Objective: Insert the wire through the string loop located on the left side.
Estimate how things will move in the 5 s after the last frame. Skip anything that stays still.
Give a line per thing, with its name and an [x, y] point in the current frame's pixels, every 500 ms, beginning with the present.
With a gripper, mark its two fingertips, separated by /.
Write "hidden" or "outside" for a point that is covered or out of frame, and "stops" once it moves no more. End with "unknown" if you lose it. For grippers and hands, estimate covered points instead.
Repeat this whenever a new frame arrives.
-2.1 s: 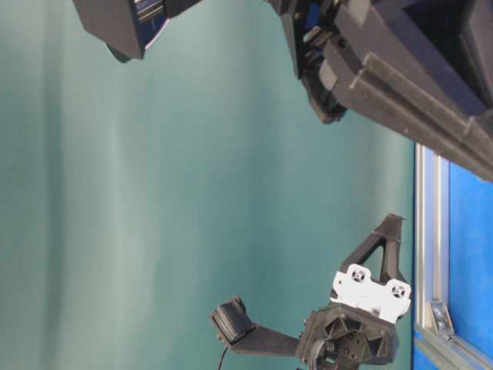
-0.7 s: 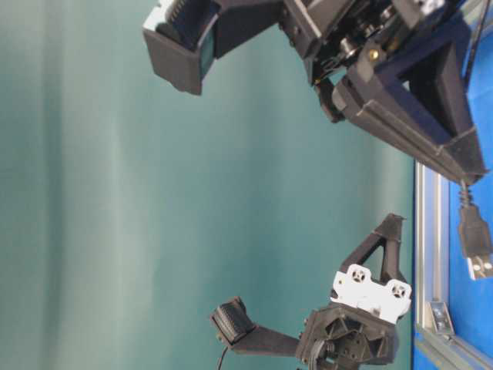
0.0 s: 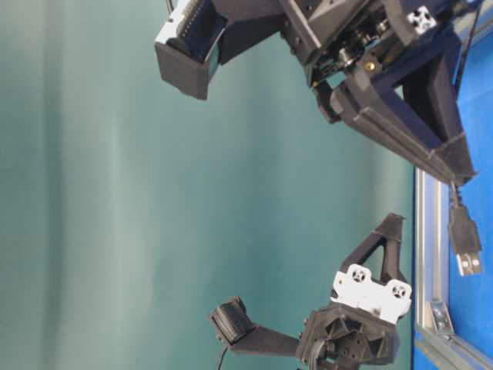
black USB cable: [463, 223] [487, 299] [485, 312] [484, 326] [482, 339] [482, 339] [488, 350] hidden hidden hidden hidden
left gripper: [392, 214]/[401, 217] [392, 214]/[401, 217] [392, 214]/[401, 217] [392, 214]/[401, 217] [392, 214]/[401, 217] [392, 214]/[401, 217] [392, 214]/[401, 217] [392, 214]/[401, 217] [394, 215]/[403, 219] [392, 245]/[401, 248] [390, 312]/[399, 315]
right gripper: [455, 184]/[468, 178] [483, 255]/[491, 249] [482, 269]/[491, 263] [480, 282]/[491, 277] [479, 296]/[490, 290] [479, 296]/[490, 291] [489, 316]/[491, 311] outside outside outside outside

